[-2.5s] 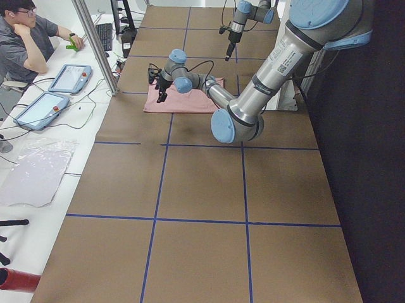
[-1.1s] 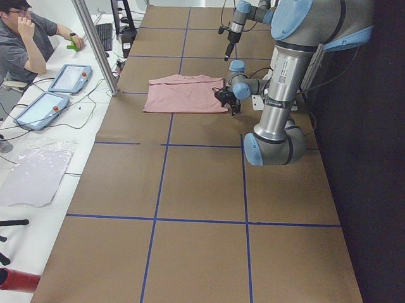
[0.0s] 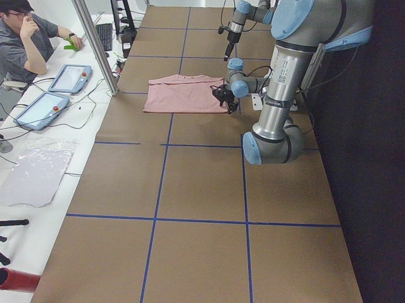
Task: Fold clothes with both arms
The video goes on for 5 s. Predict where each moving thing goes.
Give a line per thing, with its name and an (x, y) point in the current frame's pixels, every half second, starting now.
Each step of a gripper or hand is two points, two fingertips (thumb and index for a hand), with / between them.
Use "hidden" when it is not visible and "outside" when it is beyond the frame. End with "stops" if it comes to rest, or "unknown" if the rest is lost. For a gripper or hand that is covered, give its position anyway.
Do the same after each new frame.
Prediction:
hand on the left: (25, 20)/(29, 15) (27, 20)/(31, 15) (30, 20)/(35, 17) (48, 25)/(54, 27) (31, 22)/(37, 21) (16, 20)/(21, 16) (25, 22)/(25, 18) (32, 24)/(34, 22) (39, 25)/(45, 26) (47, 26)/(55, 31) (37, 25)/(48, 29)
robot's left gripper: (229, 114)/(221, 106) (228, 114)/(220, 107) (225, 111)/(223, 110) (223, 106)/(223, 106) stops
robot's right gripper: (225, 62)/(227, 58) (225, 62)/(227, 58) (225, 62)/(227, 58) (224, 66)/(227, 61) (221, 75)/(225, 69) (214, 81)/(220, 75) (215, 84)/(220, 77) (215, 85)/(221, 77) (217, 84)/(220, 80) (218, 84)/(220, 81) (216, 85)/(222, 77)

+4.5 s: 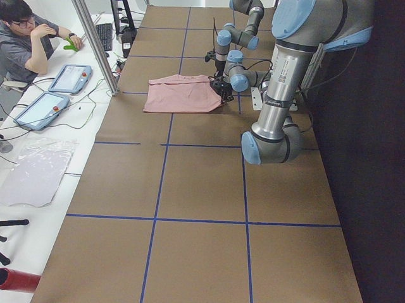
pink shirt: (184, 94) (184, 94) (184, 94) (184, 94) (184, 94) (187, 93) (193, 93) (201, 92) (206, 93) (200, 94) (195, 95)
hand on the left: (47, 27)/(56, 31) (36, 25)/(48, 29) (35, 26)/(47, 30) (35, 26)/(46, 30) (35, 26)/(46, 31) (35, 26)/(46, 31) (34, 26)/(46, 32) (33, 27)/(44, 32) (30, 27)/(40, 32) (22, 29)/(30, 33) (17, 29)/(23, 32)
robot's left gripper: (222, 104)/(222, 104) (222, 104)/(222, 104) (222, 104)/(222, 104) (222, 104)/(222, 104) (222, 104)/(222, 103) (222, 102)/(222, 101) (229, 98)/(228, 98) (245, 94)/(244, 93) (240, 92)/(240, 92) (221, 95)/(221, 95) (207, 95)/(207, 95)
robot's right gripper: (218, 84)/(220, 81) (216, 85)/(222, 77) (216, 85)/(222, 78) (217, 85)/(221, 80) (218, 84)/(220, 82) (219, 81)/(219, 81) (222, 76)/(222, 75) (235, 72)/(236, 72) (228, 72)/(228, 72) (214, 76)/(214, 76) (201, 77)/(202, 77)

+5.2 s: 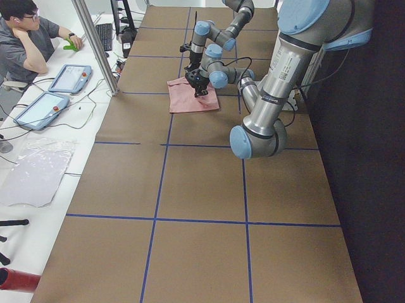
pink shirt: (192, 96) (183, 96) (173, 97) (166, 97) (162, 95) (161, 94) stops
hand on the left: (16, 30)/(20, 31) (17, 29)/(18, 30) (19, 29)/(16, 28) (19, 29)/(14, 27) stops
robot's left gripper: (197, 97)/(197, 96) (176, 102)/(176, 102) (167, 102)/(167, 102) (160, 103)/(159, 103) (150, 107)/(146, 99) (148, 108)/(142, 96) (160, 110)/(156, 96) (168, 121)/(168, 107) (165, 153)/(172, 137) (172, 180)/(179, 162) (173, 210)/(179, 190)
robot's right gripper: (191, 79)/(192, 78) (170, 81)/(171, 80) (162, 79)/(163, 79) (158, 77)/(158, 77) (146, 76)/(151, 74) (140, 70)/(149, 67) (151, 57)/(157, 51) (175, 31)/(176, 24) (194, 11)/(192, 6) (202, 7)/(201, 3) (203, 8)/(202, 3)

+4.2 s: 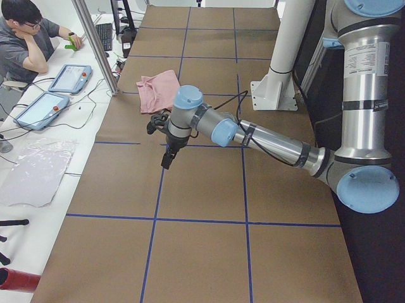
robot's left gripper: (167, 169)/(176, 152) (172, 196)/(178, 176) (176, 219)/(183, 198) (180, 225)/(188, 204) (180, 225)/(188, 203) (179, 224)/(188, 202) (179, 223)/(187, 202) (179, 223)/(185, 201) (180, 216)/(184, 194) (181, 214)/(184, 192) (178, 212)/(182, 190)
robot's right gripper: (200, 8)/(198, 3) (202, 7)/(202, 3) (204, 9)/(203, 4) (206, 9)/(206, 4) (205, 5)/(207, 0) stops

